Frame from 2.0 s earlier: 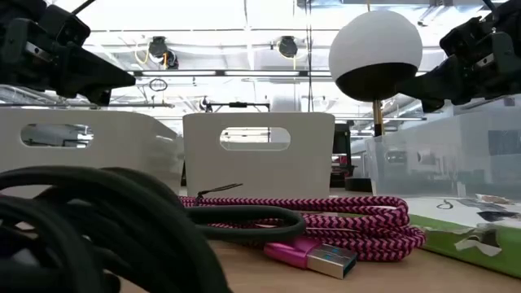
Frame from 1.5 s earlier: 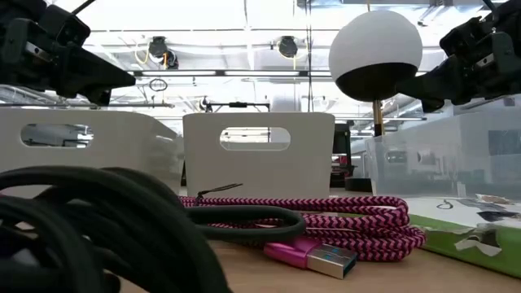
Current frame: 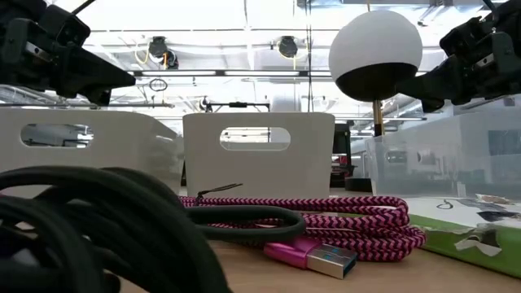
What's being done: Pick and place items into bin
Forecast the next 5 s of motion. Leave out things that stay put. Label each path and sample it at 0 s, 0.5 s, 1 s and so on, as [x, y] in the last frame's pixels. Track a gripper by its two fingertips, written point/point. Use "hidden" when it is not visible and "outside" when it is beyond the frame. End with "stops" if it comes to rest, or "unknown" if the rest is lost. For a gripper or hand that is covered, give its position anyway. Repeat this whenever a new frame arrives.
robot's left gripper: [136, 80]/[132, 77] [136, 80]/[132, 77] [137, 70]/[133, 68] [137, 43]/[134, 38] [138, 37]/[135, 34] [139, 45]/[136, 42] [141, 48]/[138, 45] [140, 36]/[137, 33] [137, 24]/[135, 21] stops
robot's right gripper: [403, 96]/[403, 96] [403, 96]/[403, 96] [403, 95]/[403, 95] [402, 86]/[402, 86] [405, 48]/[405, 48] outside/[393, 4] outside outside outside outside outside

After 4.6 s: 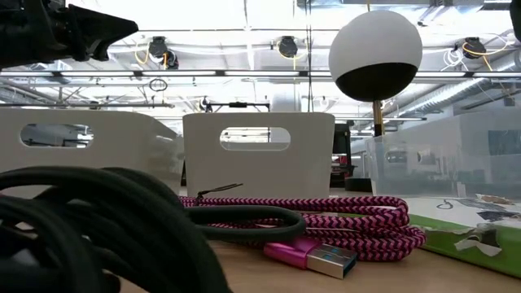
flat white box: hidden hidden hidden hidden hidden hidden hidden [479, 17] [454, 60] [445, 101] [452, 144]
torn green and white Acer box: [464, 228] [464, 228] [464, 228] [463, 228] [461, 229] [459, 231] [457, 233] stops
robot's right gripper: outside outside outside outside outside outside outside [517, 18]/[517, 18] [471, 68]/[471, 68] [466, 90]/[467, 90] [476, 128]/[477, 128]

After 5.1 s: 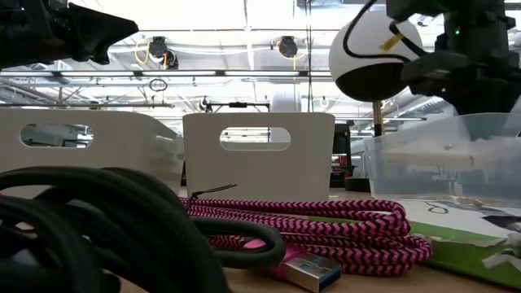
flat white box: [454, 152] [457, 169] [458, 183] [460, 192] stops
robot's left gripper: [138, 25]/[135, 23] [138, 25]/[135, 23] [138, 25]/[135, 23] [138, 25]/[135, 23] [138, 26]/[136, 24] [141, 35]/[139, 34] [141, 36]/[140, 34] [141, 37]/[140, 35] [142, 40]/[140, 38] stops
robot's right gripper: [480, 132]/[480, 132] [484, 146]/[485, 146] [486, 163]/[486, 163] [485, 163]/[496, 163] [453, 125]/[468, 132] [393, 23]/[393, 25] outside outside outside [466, 18]/[466, 31] [469, 80]/[476, 93]

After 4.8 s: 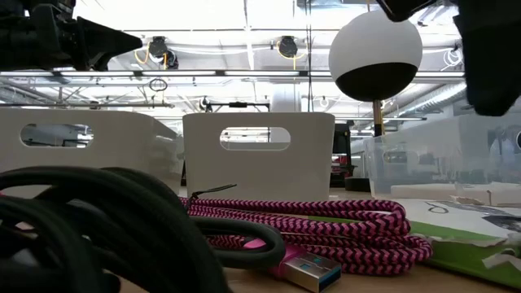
torn green and white Acer box: [456, 235] [456, 235] [454, 235] [450, 232] [458, 235] [424, 54] hidden [441, 10] [456, 79] [453, 128] [452, 155]
robot's right gripper: [475, 87]/[478, 93] [505, 114]/outside [501, 169]/outside [482, 187]/[501, 198] outside [455, 87]/[455, 88] outside [454, 25]/[454, 25] [470, 70]/[470, 70] [471, 100]/[471, 100] [466, 130]/[466, 130]

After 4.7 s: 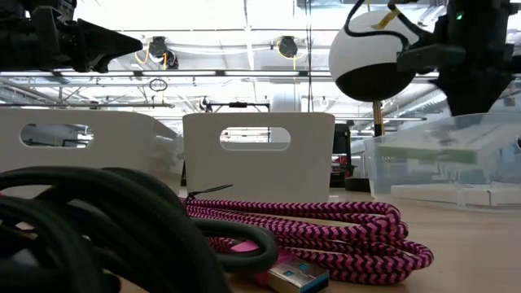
torn green and white Acer box: [452, 147] [453, 160] [454, 172] [454, 179] stops
robot's right gripper: [462, 121]/[462, 121] [471, 130]/[471, 130] [471, 133]/[471, 133] [468, 133]/[475, 132] [465, 101]/[481, 106] outside outside outside outside outside outside

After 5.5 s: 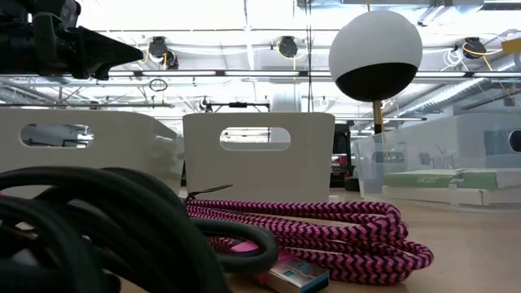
green and white box: hidden hidden hidden hidden hidden hidden hidden [468, 42] [462, 60] [453, 91] [443, 123]
robot's right gripper: outside outside outside outside outside outside outside [499, 28]/[499, 28] [457, 47]/[457, 47] [436, 74]/[436, 74] [438, 93]/[438, 93]

